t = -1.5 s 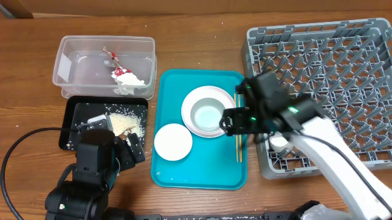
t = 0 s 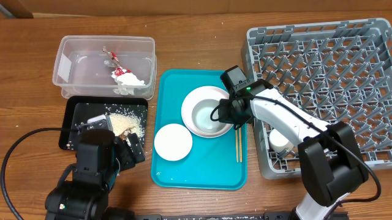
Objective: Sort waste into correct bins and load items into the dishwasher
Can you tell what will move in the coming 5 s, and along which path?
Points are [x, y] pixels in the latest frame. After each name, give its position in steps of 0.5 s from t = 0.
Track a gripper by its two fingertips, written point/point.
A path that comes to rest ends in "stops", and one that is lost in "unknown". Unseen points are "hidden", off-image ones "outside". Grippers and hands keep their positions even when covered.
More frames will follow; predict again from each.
pale grey bowl: [209, 116] hidden hidden hidden hidden [313, 57] [314, 57] [314, 58] [312, 58] [307, 60] [297, 65]
robot's right gripper: [227, 118]/[228, 118] [265, 94]/[265, 94] [345, 70]/[345, 70] [333, 70]/[333, 70] [319, 69]/[320, 69] [325, 68]/[325, 68] [327, 65]/[327, 65] [313, 67]/[313, 67] [314, 65]/[314, 65] [317, 66]/[318, 66] [298, 75]/[309, 74]

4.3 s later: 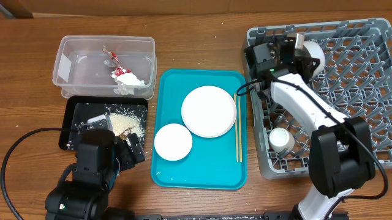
pale grey bowl: [311, 58] [301, 62] [290, 70] [282, 76] [282, 76] [282, 76] hidden hidden hidden hidden hidden
large pale pink plate: [209, 111] [209, 111] [209, 111] [209, 111] [209, 111] [219, 102] [243, 80] [268, 57] [288, 46] [301, 53] [314, 59]
small pale pink bowl: [173, 142] [173, 142] [173, 142] [173, 142] [173, 142] [173, 143] [172, 146] [170, 150] stops
robot's right gripper: [319, 65]/[320, 65] [309, 71]/[310, 71] [285, 80]/[299, 78] [244, 89]/[261, 88] [225, 121]/[238, 121] [231, 120]/[237, 120] [236, 120]/[236, 120] [258, 86]/[258, 86] [350, 53]/[350, 53] [350, 61]/[350, 61] [303, 61]/[330, 58]

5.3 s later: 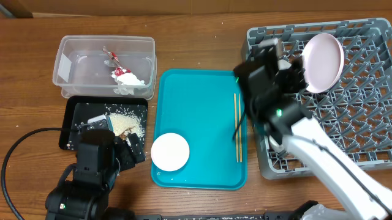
small pale pink bowl: [170, 152] [170, 152] [170, 152] [173, 149] [205, 127] [273, 87] [323, 77] [320, 95] [316, 100] [320, 97] [329, 88]
robot's right gripper: [270, 69]/[296, 65] [195, 144]/[211, 141] [186, 159]/[196, 157] [193, 150]/[193, 151] [220, 145]/[220, 145] [298, 92]/[299, 92] [351, 90]/[351, 91] [331, 102]/[331, 102] [328, 108]/[328, 108] [326, 110]/[327, 110] [347, 98]/[348, 98]

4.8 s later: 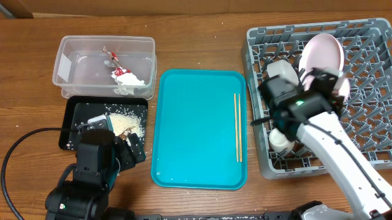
small pale pink bowl: [331, 87] [326, 89] [310, 82] [293, 74] [292, 71] [308, 82] [314, 90] [315, 95] [315, 92] [309, 94] [301, 100]
robot's right gripper: [344, 100]/[344, 101] [337, 99]/[337, 99] [328, 89]/[328, 89] [313, 81]/[313, 81] [311, 78]/[311, 78] [319, 90]/[319, 90] [331, 102]/[331, 102] [328, 100]/[328, 100] [332, 98]/[332, 98] [319, 99]/[319, 99] [288, 106]/[316, 100]

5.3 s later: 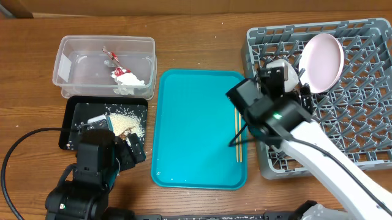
wooden chopstick: [236, 128] [236, 128] [236, 128] [236, 128] [234, 119] [248, 96] [268, 82] hidden hidden hidden hidden
wooden chopstick: [240, 128] [240, 128] [240, 128] [240, 128] [240, 128] [240, 128] [240, 128] [240, 128] [240, 128] [235, 128] [235, 116]
robot's right gripper: [270, 95]/[306, 93] [221, 117]/[236, 115] [228, 120]/[241, 120] [228, 121]/[237, 120] [232, 134]/[232, 134] [253, 80]/[253, 80] [264, 80]/[276, 80] [240, 101]/[251, 100] [234, 125]/[244, 124] [235, 130]/[239, 129] [237, 116]/[237, 116]

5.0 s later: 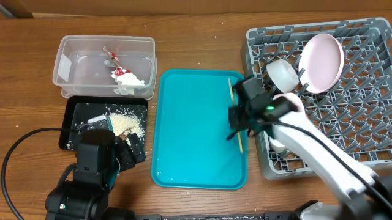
wooden chopstick: [235, 116] [267, 70] hidden hidden hidden hidden hidden hidden hidden hidden hidden
robot's right gripper: [237, 116]/[237, 116] [267, 75]/[267, 75] [255, 90]/[268, 87] [230, 124]/[260, 105] [248, 112]/[284, 92] [248, 141]/[279, 121] [266, 139]/[298, 128] [283, 127]/[316, 124] [286, 122]/[319, 120] stops

